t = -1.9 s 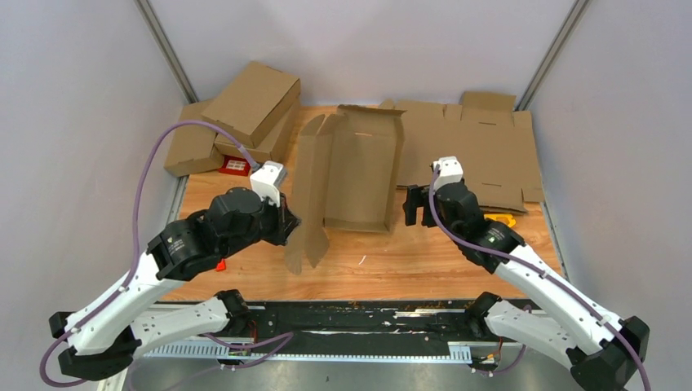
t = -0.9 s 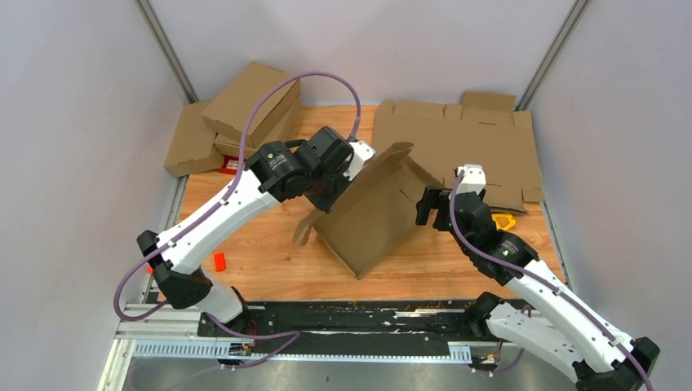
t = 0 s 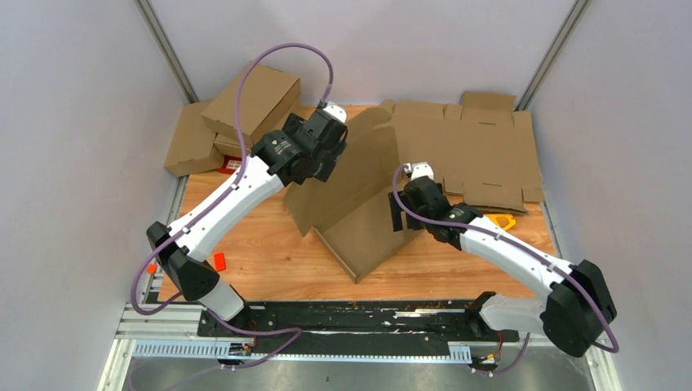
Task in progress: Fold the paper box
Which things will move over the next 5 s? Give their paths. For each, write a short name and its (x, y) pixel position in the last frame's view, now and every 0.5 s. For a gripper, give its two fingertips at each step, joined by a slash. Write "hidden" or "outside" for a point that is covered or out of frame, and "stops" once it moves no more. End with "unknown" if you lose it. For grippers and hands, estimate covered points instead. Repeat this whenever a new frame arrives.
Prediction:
brown cardboard box: (357, 194) (357, 205) (357, 205) (357, 205) (355, 201) (368, 204) (374, 206) (373, 206) (378, 210) (379, 212) (373, 213)
robot's left gripper: (286, 149)/(317, 165) (284, 209)/(312, 217) (309, 242)/(332, 241) (313, 241)/(335, 239) (318, 241)/(338, 240) (320, 230)/(339, 235) (319, 231)/(332, 236) (314, 229)/(327, 234) (320, 230)/(331, 236) (312, 221)/(328, 229) (308, 225)/(314, 226)
robot's right gripper: (396, 218)/(426, 212) (406, 201)/(437, 199) (415, 185)/(443, 184) (422, 186)/(437, 185) (424, 191)/(425, 191) (431, 211)/(433, 211) (421, 220)/(450, 221) (422, 211)/(451, 214) (412, 212)/(437, 213) (415, 230)/(434, 233) (442, 228)/(447, 229)

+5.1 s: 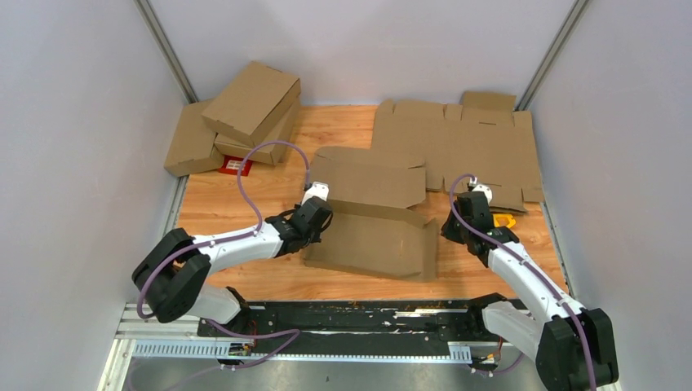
brown cardboard box: (371, 214) (370, 216) (370, 216) (371, 216) (370, 216) (370, 216) (360, 210) (352, 204) stops
robot's left gripper: (309, 227)/(313, 228) (312, 227)/(312, 227) (312, 226)/(312, 226) (312, 226)/(312, 226) (314, 227)/(314, 227) (315, 227)/(315, 227) (307, 226)/(307, 226) (298, 223)/(298, 223) stops
robot's right gripper: (443, 228)/(447, 229) (440, 223)/(441, 223) (412, 234)/(413, 235) (431, 232)/(432, 233) (414, 226)/(415, 227) (401, 224)/(402, 224) (405, 236)/(412, 235) (399, 253)/(411, 252) (386, 256)/(402, 256) (383, 243)/(402, 241) (409, 230)/(431, 229)

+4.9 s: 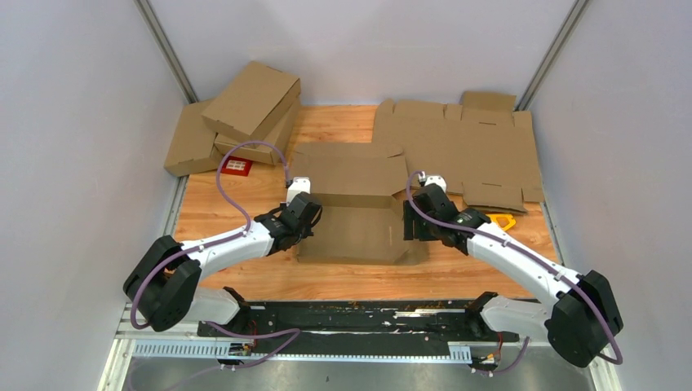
robot's right gripper: (406, 231)/(428, 230) (414, 233)/(415, 233) (389, 227)/(391, 226) (383, 232)/(394, 231) (442, 217)/(461, 224) (430, 234)/(447, 240) (403, 233)/(419, 237) (395, 233)/(408, 235) (390, 229)/(400, 231) (381, 234)/(391, 236) (378, 237)/(390, 236)

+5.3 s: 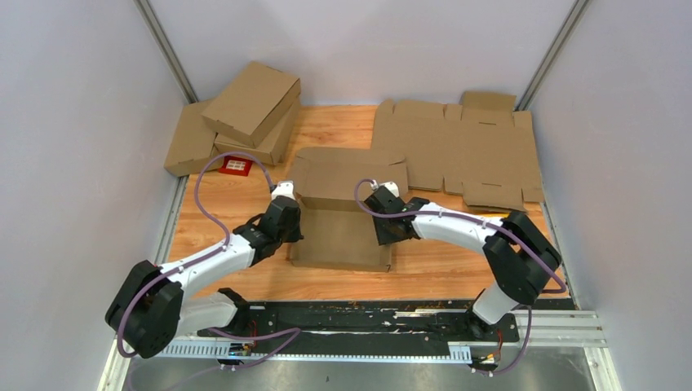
brown cardboard box: (346, 208) (345, 205) (346, 205) (346, 205) (347, 205) (347, 205) (348, 205) (348, 202) (356, 201) (359, 214) (360, 225)
robot's left gripper: (297, 227)/(297, 227) (298, 227)/(298, 227) (291, 226)/(302, 225) (279, 213)/(302, 211) (267, 204)/(294, 197) (272, 195)/(297, 187) (284, 181)/(301, 176) (300, 175)/(300, 175) (310, 186)/(310, 186) (313, 179)/(313, 179) (286, 175)/(314, 173)
robot's right gripper: (384, 239)/(393, 237) (392, 229)/(396, 228) (391, 229)/(405, 226) (389, 227)/(404, 223) (395, 194)/(423, 193) (394, 175)/(417, 182) (386, 168)/(399, 172) (386, 167)/(386, 167) (402, 170)/(403, 170) (394, 176)/(416, 173) (398, 156)/(423, 159)

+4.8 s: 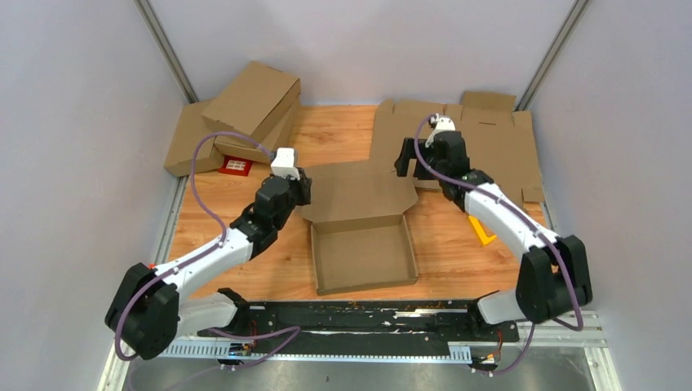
brown cardboard box: (360, 225) (360, 225) (358, 223) (355, 219) (358, 212) (360, 215) (361, 215) (362, 213) (365, 208) (365, 200) (362, 189)
robot's left gripper: (302, 178)/(311, 178) (286, 197)/(310, 190) (301, 196)/(310, 192) (307, 182)/(307, 182) (307, 185)/(307, 185) (312, 184)/(312, 184) (312, 183)/(312, 183) (312, 183)/(312, 183) (310, 184)/(315, 186) (300, 171)/(322, 178) (278, 172)/(305, 176)
robot's right gripper: (397, 163)/(425, 164) (394, 173)/(416, 177) (396, 175)/(402, 177) (397, 167)/(398, 167) (403, 168)/(415, 166) (400, 164)/(432, 160) (412, 175)/(446, 170) (416, 184)/(430, 183) (419, 178)/(420, 178) (425, 163)/(426, 163) (422, 165)/(423, 165)

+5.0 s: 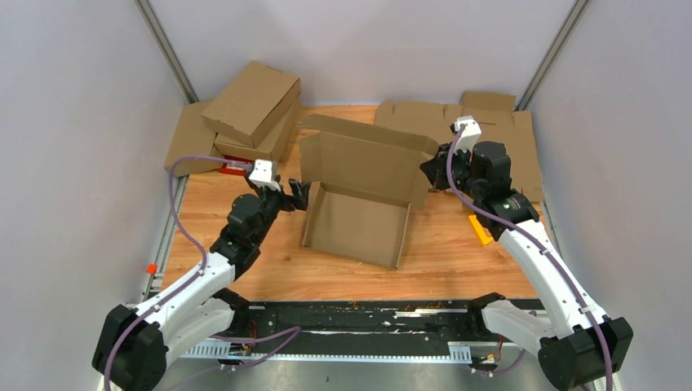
brown cardboard box: (362, 189) (360, 189) (358, 188) (354, 180) (356, 187) (361, 202) (363, 208) (365, 215) (362, 220) stops
robot's left gripper: (280, 175)/(308, 179) (295, 142)/(319, 150) (313, 140)/(313, 140) (305, 134)/(305, 134) (305, 161)/(305, 161) (313, 172)/(313, 172) (316, 190)/(316, 190) (314, 200)/(331, 205) (290, 198)/(320, 210) (338, 197)/(355, 217) (350, 221)/(350, 221)
robot's right gripper: (422, 165)/(423, 165) (419, 167)/(420, 166) (417, 168)/(418, 168) (412, 143)/(413, 143) (403, 160)/(404, 160) (409, 171)/(410, 172) (409, 188)/(410, 188) (411, 200)/(412, 200) (407, 202)/(408, 202) (404, 205)/(405, 205) (394, 217)/(411, 214)

